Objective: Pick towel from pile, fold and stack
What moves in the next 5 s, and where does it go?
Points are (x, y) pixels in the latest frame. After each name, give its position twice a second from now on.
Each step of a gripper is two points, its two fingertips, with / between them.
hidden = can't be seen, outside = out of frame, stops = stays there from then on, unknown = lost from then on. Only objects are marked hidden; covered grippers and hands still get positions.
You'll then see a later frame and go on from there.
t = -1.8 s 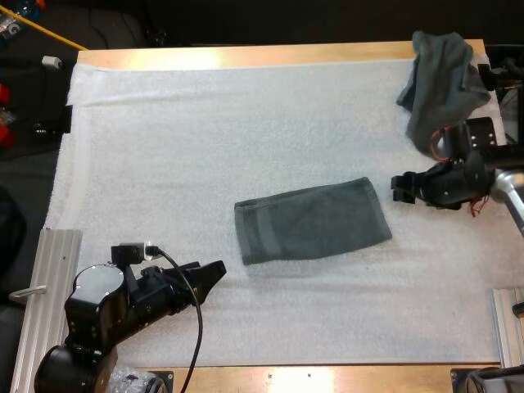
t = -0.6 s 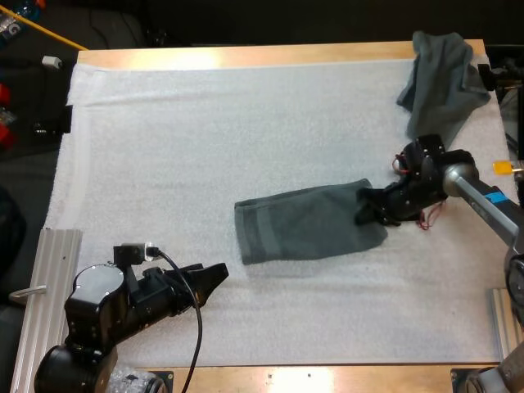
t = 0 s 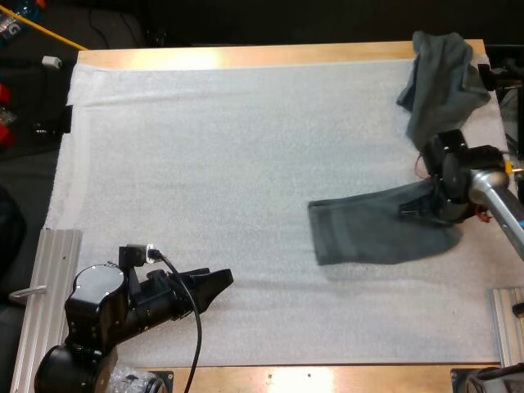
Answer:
folded dark gray towel: (382, 226) (360, 228) (353, 229) (349, 230) stops
robot's left gripper: (214, 275)/(230, 271) (217, 279)/(233, 275) (222, 283)/(236, 281) (222, 284)/(237, 282) (222, 284)/(237, 282) (222, 284)/(237, 282) (222, 284)/(237, 282) (222, 284)/(237, 282) (231, 267)/(252, 263) (281, 248)/(304, 236) (293, 250)/(314, 232)
robot's right gripper: (446, 217)/(447, 216) (378, 208)/(379, 207) (346, 221)/(348, 221) (321, 235)/(352, 222) (299, 252)/(328, 240) (316, 243)/(348, 228) (364, 250)/(401, 232) (426, 282)/(465, 260) (433, 286)/(472, 263) stops

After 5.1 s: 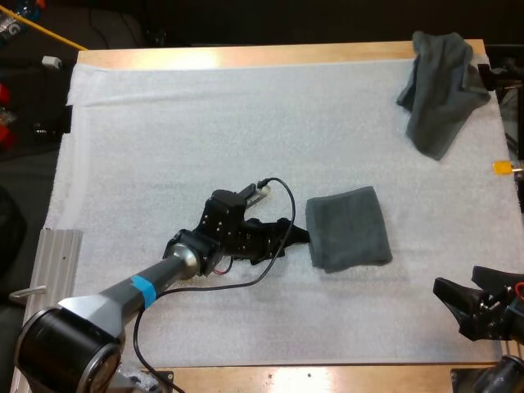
folded dark gray towel: (348, 229) (348, 229) (356, 230) (341, 237) (240, 223) (162, 224) (142, 227) stops
robot's left gripper: (294, 251)/(315, 232) (327, 254)/(353, 238) (347, 253)/(358, 247) (330, 251)/(331, 251) (229, 227)/(230, 227) (128, 224)/(129, 224) (107, 227)/(126, 224) (102, 218)/(140, 211) (118, 246)/(154, 238) (128, 222)/(162, 213) (138, 212)/(168, 200)

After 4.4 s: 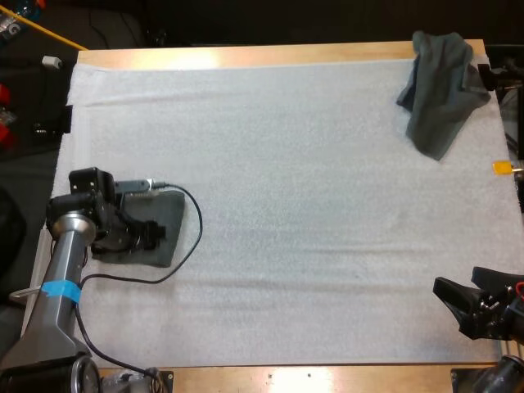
robot's left gripper: (123, 235)/(158, 227) (134, 205)/(165, 193) (143, 210)/(174, 199) (123, 194)/(159, 184) (130, 196)/(171, 195) (130, 218)/(171, 219) (129, 218)/(171, 219) (106, 244)/(153, 250) (92, 322)/(142, 333) (98, 349)/(147, 359) (94, 320)/(144, 331)
robot's right gripper: (433, 285)/(472, 264) (433, 285)/(472, 264) (433, 285)/(472, 264) (440, 276)/(482, 257) (414, 235)/(459, 214) (411, 185)/(455, 170) (500, 181)/outside outside outside outside outside

